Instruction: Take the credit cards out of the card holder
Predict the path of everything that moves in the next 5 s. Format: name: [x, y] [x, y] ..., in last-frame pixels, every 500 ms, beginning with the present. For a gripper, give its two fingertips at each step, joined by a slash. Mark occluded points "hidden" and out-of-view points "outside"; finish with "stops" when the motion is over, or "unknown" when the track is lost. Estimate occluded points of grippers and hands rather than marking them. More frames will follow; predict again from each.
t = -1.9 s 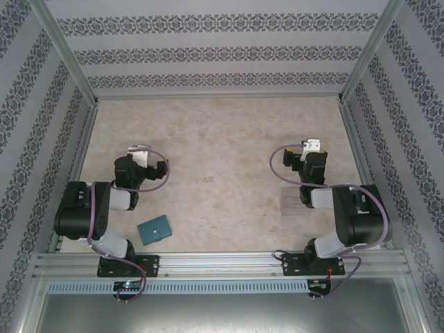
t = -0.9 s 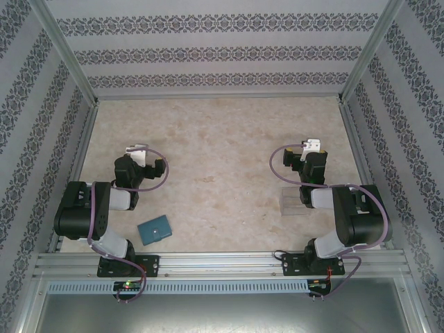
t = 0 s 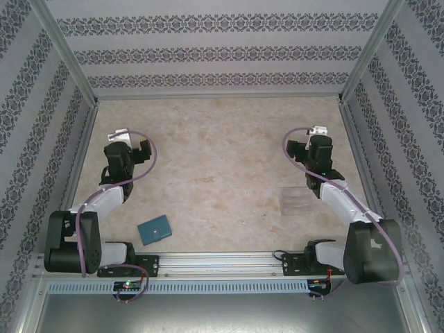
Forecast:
clear acrylic card stand: [296, 201] [296, 201] [296, 201] [296, 201] [296, 201] [296, 201] [296, 201] [295, 200] [281, 189] [248, 166] [228, 152]
robot's left gripper: [118, 144]/[143, 141] [127, 169]/[148, 160] [137, 183]/[157, 174] [138, 184]/[157, 174] [138, 184]/[157, 174] [137, 182]/[157, 172] [137, 182]/[157, 172] [137, 182]/[157, 172] [138, 183]/[157, 173] [144, 183]/[163, 173] [152, 184]/[171, 177]
robot's right gripper: [294, 142]/[318, 145] [289, 164]/[310, 169] [298, 175]/[308, 182] [295, 184]/[298, 192] [293, 181]/[296, 188] [295, 180]/[297, 187] [294, 183]/[298, 191] [293, 186]/[294, 189] [282, 181]/[282, 181] [241, 152]/[241, 153] [223, 139]/[223, 139]

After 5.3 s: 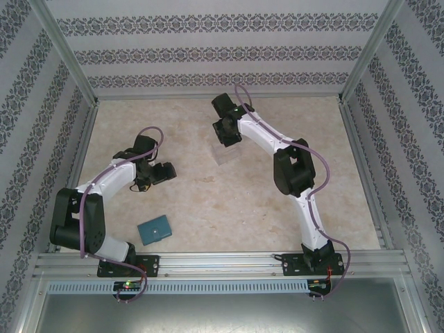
robot's left gripper: [152, 184]/[172, 177] [157, 181]/[177, 174] [175, 179]/[188, 175] [197, 171]/[201, 169] [205, 164]/[207, 163] [208, 161]/[210, 160] [206, 161]/[207, 161] [202, 162]/[204, 161] [178, 175]/[181, 174] [147, 201]/[165, 191] [133, 229]/[155, 214]
robot's right gripper: [222, 139]/[222, 139] [218, 137]/[222, 143] [225, 127]/[231, 131] [248, 137]/[249, 138] [241, 150]/[242, 150] [239, 158]/[240, 158] [237, 165]/[238, 165] [243, 167]/[244, 167] [235, 164]/[238, 165] [221, 175]/[225, 176] [218, 178]/[222, 178]

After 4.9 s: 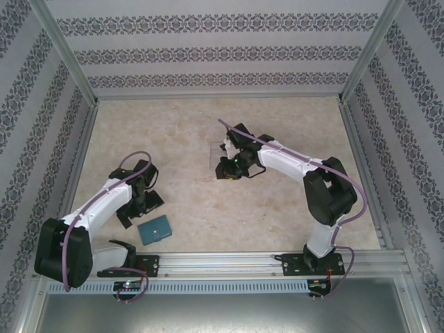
teal card holder: [155, 230] [160, 230] [167, 229] [181, 226] [198, 220] [198, 220] [198, 221] [198, 221] [198, 221] [196, 220] [209, 213]
robot's left gripper: [132, 222]/[155, 208] [143, 235]/[164, 219] [151, 234]/[171, 218] [160, 228]/[178, 217] [202, 186]/[218, 175] [188, 201]/[200, 196] [189, 218]/[197, 216] [193, 223]/[201, 221] [191, 223]/[200, 222] [191, 220]/[194, 220] [193, 211]/[194, 211]
robot's right gripper: [218, 178]/[222, 178] [218, 178]/[222, 178] [218, 178]/[223, 178] [222, 175]/[226, 175] [226, 178]/[231, 178] [213, 202]/[220, 203] [203, 209]/[210, 211] [205, 210]/[207, 210] [206, 210]/[206, 210] [205, 209]/[205, 209] [220, 203]/[220, 203]

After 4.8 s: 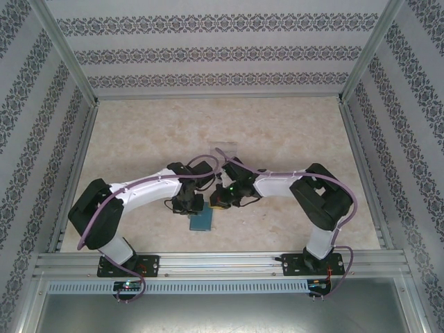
teal card holder: [201, 216] [225, 205] [237, 200] [239, 200] [239, 199] [239, 199] [240, 200] [240, 201] [241, 204] [237, 207] [235, 208]
robot's left gripper: [191, 214]/[192, 214] [206, 204]/[207, 204] [215, 204]/[215, 204] [217, 205]/[217, 205] [217, 204]/[217, 204] [217, 205]/[217, 205] [217, 205]/[217, 205] [217, 204]/[217, 204] [216, 204]/[216, 204] [212, 203]/[212, 203] [210, 203]/[210, 203]
robot's right gripper: [211, 206]/[211, 206] [234, 197]/[234, 197] [241, 187]/[249, 187] [229, 187]/[248, 186] [229, 185]/[248, 184] [232, 186]/[250, 184] [236, 183]/[253, 181] [244, 181]/[251, 181] [250, 185]/[252, 185] [251, 189]/[258, 189] [253, 199]/[262, 200]

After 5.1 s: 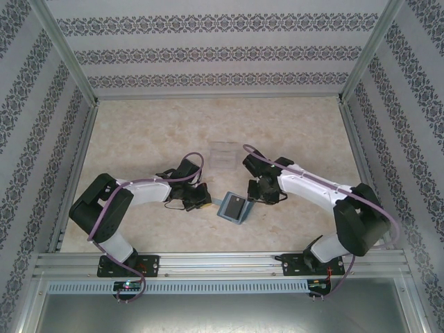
teal card holder: [235, 208] [232, 205] [222, 198] [216, 194] [217, 195] [219, 194] [223, 192] [227, 193] stops
black credit card: [234, 207] [229, 204] [219, 198] [214, 194] [214, 194] [215, 193] [217, 191] [220, 192] stops
robot's left gripper: [210, 203]/[210, 203] [208, 202]/[208, 202] [192, 200]/[192, 200] [183, 201]/[187, 199] [191, 184]/[194, 183] [201, 193]/[202, 193] [203, 196]/[204, 196] [207, 198]/[207, 198] [208, 199]/[209, 199] [212, 191]/[212, 191] [217, 187]/[217, 187]
robot's right gripper: [254, 199]/[262, 201] [252, 197]/[253, 198] [232, 180]/[232, 180] [229, 181]/[232, 182] [232, 185]/[243, 187] [237, 189]/[238, 189] [239, 187]/[246, 187] [242, 191]/[256, 187] [242, 189]/[257, 185] [232, 180]/[242, 180] [236, 192]/[240, 193]

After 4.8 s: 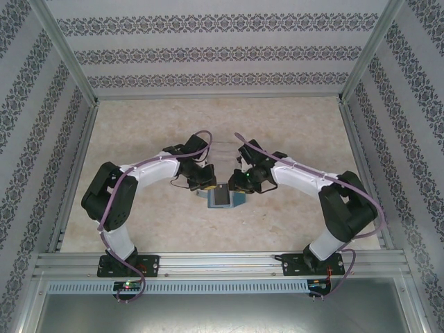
robot's left gripper: [215, 186]/[215, 186] [220, 192]/[220, 192] [226, 196]/[226, 196] [221, 199]/[221, 199] [219, 198]/[219, 198] stops

